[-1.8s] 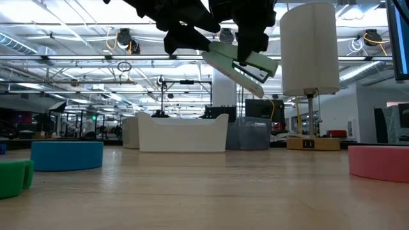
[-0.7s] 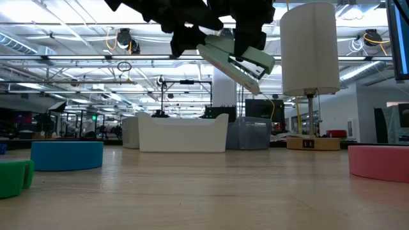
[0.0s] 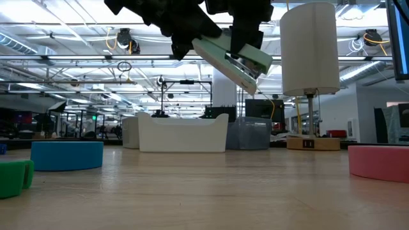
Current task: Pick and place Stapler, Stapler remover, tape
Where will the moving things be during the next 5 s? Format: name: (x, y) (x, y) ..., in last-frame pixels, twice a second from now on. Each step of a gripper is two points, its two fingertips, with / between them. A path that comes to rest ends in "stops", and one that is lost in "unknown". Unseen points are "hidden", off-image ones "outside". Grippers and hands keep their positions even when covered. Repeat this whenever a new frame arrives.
pale green stapler: (233, 59) (227, 66) (192, 81) (170, 76) (168, 100) (169, 114) (168, 123) hidden hidden hidden hidden
robot's left gripper: (218, 49)/(218, 39) (214, 55)/(214, 46) (185, 65)/(187, 59) (156, 56)/(161, 55) (168, 91)/(172, 91) (169, 111)/(174, 112) (165, 116)/(169, 117) (154, 123)/(159, 125) (154, 101)/(159, 100) (104, 71)/(108, 64) (21, 105)/(16, 105)
robot's right gripper: (231, 63)/(233, 70) (233, 58)/(234, 70) (253, 64)/(254, 79) (253, 64)/(254, 77) (256, 62)/(256, 76) (254, 61)/(254, 76) (252, 61)/(253, 75) (252, 61)/(253, 75) (253, 61)/(253, 76) (258, 61)/(256, 73) (275, 34)/(272, 50)

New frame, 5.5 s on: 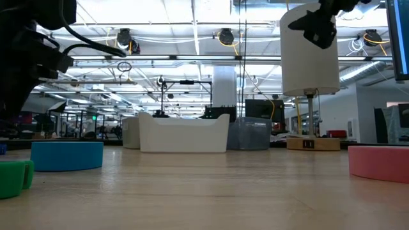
small blue staple remover: (2, 149) (2, 149) (2, 149) (2, 149) (2, 149) (2, 149) (2, 149) (2, 149) hidden (66, 121) (128, 94)
robot's left gripper: (5, 116)/outside (4, 117)/outside outside outside outside (3, 136)/outside outside outside outside (58, 129)/(53, 131) (142, 87)/(141, 89)
robot's right gripper: (294, 4)/(288, 34) (304, 4)/(294, 35) (317, 19)/(303, 47) (325, 25)/(313, 50) (324, 20)/(312, 47) stops

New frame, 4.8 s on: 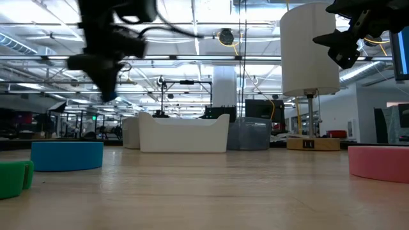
small blue staple remover: (110, 96) (154, 91) hidden hidden hidden hidden hidden hidden hidden hidden hidden
robot's left gripper: (111, 99)/(109, 102) (158, 91)/(159, 92) (147, 113)/(148, 114) (139, 124)/(141, 126) (138, 113)/(142, 118) (88, 74)/(95, 69) outside/(5, 86) outside outside outside outside

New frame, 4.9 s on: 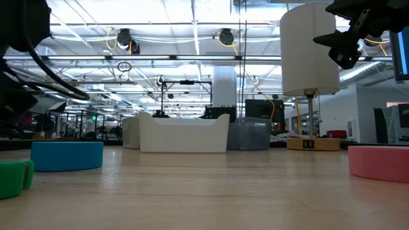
robot's left gripper: outside outside outside (74, 114)/(80, 114) (147, 93)/(151, 93) (146, 123)/(150, 123) (134, 125)/(139, 126) (132, 124)/(141, 126) (138, 96)/(146, 92) (34, 63)/(31, 57) outside

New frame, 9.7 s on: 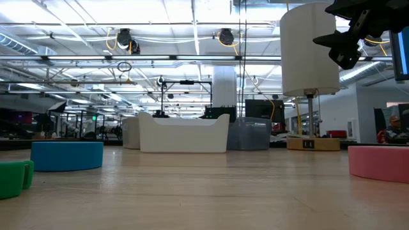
small green tape dispenser: hidden hidden hidden hidden hidden hidden hidden (119, 100) (151, 115) (165, 117) hidden
robot's left gripper: outside outside outside outside outside outside (48, 97)/(54, 98) (137, 91)/(141, 91) (155, 120)/(159, 120) (184, 113)/(188, 112) (186, 110)/(190, 110)
robot's right gripper: (323, 20)/(313, 48) (322, 20)/(313, 47) (320, 22)/(311, 49) (320, 22)/(311, 49) (320, 22)/(311, 49) (320, 22)/(311, 49) (320, 22)/(311, 49) (320, 22)/(311, 49) (319, 24)/(311, 50) (314, 28)/(308, 52) (314, 28)/(308, 52)

